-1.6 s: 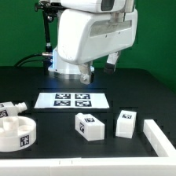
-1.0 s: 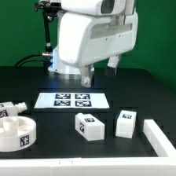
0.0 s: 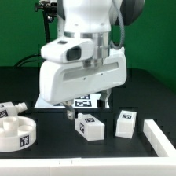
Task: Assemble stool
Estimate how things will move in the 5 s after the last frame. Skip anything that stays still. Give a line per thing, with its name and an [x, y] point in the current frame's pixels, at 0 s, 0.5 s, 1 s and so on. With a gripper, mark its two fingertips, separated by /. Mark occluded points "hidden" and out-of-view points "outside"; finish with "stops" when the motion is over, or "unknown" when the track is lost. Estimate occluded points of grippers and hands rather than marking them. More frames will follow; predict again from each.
white stool leg: [90, 127] [90, 127] [88, 122] [84, 111] [80, 107] [79, 110] stops
white stool leg: [126, 124] [126, 124] [126, 124] [126, 124] [126, 124] [126, 124] [126, 124] [126, 124] [126, 124] [126, 124] [126, 119]
gripper: [74, 117]/[98, 109] [76, 134]/[99, 124] [80, 130]/[92, 126] [73, 107]/[85, 105] [74, 109]/[86, 108] [67, 111]/[89, 109] [74, 98]/[102, 96] [91, 102]/[120, 101] [108, 114]/[139, 117] [111, 119]/[140, 123] [110, 125]/[138, 129]

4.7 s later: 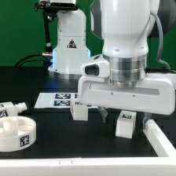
white stool leg: [126, 124] [125, 116] [124, 108] [123, 101] [121, 110] stops
gripper: [110, 123]/[139, 127] [114, 126]/[135, 128] [111, 109]/[126, 109] [117, 104]/[131, 104] [115, 112]/[128, 112] [101, 105]/[128, 103] [92, 99]/[121, 96] [62, 98]/[90, 93] [45, 105]/[74, 99] [19, 119]/[48, 112] [17, 128]/[45, 121]

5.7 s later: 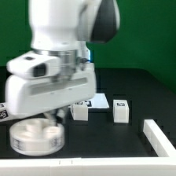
round white stool seat: [37, 137] [56, 138] [109, 141] [106, 142] [133, 147] stops
gripper: [52, 126]/[55, 125] [72, 126]/[72, 126] [115, 129]/[116, 128] [116, 129]/[117, 129] [137, 133]/[137, 133] [136, 137]/[138, 133] [133, 121]/[141, 112] [133, 119]/[148, 111] [125, 108]/[147, 104] [115, 108]/[144, 108] [109, 108]/[138, 108]

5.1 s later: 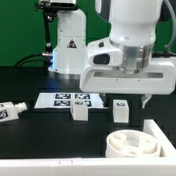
white stool leg: [121, 111] [121, 111] [121, 111] [121, 111] [122, 109] [125, 99] [128, 91] [131, 96] [136, 100] [140, 105] [143, 111]
gripper: [109, 107]/[137, 107] [107, 107]/[135, 108] [107, 108]/[134, 109] [108, 108]/[135, 110] [108, 108]/[134, 111] [114, 108]/[127, 109] [118, 90]/[134, 90] [123, 79]/[140, 77] [128, 89]/[146, 88] [132, 101]/[149, 100] [133, 110]/[150, 109]

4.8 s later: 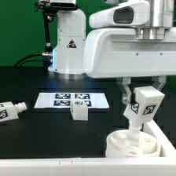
white stool leg: [143, 108] [143, 115] [143, 122] [143, 126] [142, 129] [139, 130] [138, 132] [138, 133] [140, 133] [142, 134] [144, 134]
gripper: [132, 104]/[148, 103] [133, 111]/[150, 109] [131, 118]/[148, 116] [129, 122]/[145, 121] [130, 126]/[147, 124] [128, 130]/[144, 128] [128, 130]/[144, 128] [122, 126]/[154, 121] [125, 129]/[159, 124] [134, 126]/[154, 127] [134, 126]/[153, 132]

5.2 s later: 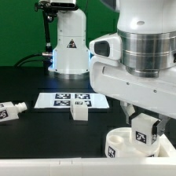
white stool leg: [145, 134] [149, 134] [148, 133] [146, 132] [146, 132] [146, 132] [146, 132] [146, 132] [146, 132] [146, 132] [150, 132]
gripper: [135, 125]/[153, 132] [143, 121]/[150, 130] [145, 119]/[143, 129] [148, 118]/[145, 128] [140, 106]/[158, 120] [133, 108]/[165, 116] [128, 112]/[166, 113] [134, 117]/[163, 109] [137, 128]/[162, 119] [141, 126]/[158, 123] [140, 125]/[160, 126]

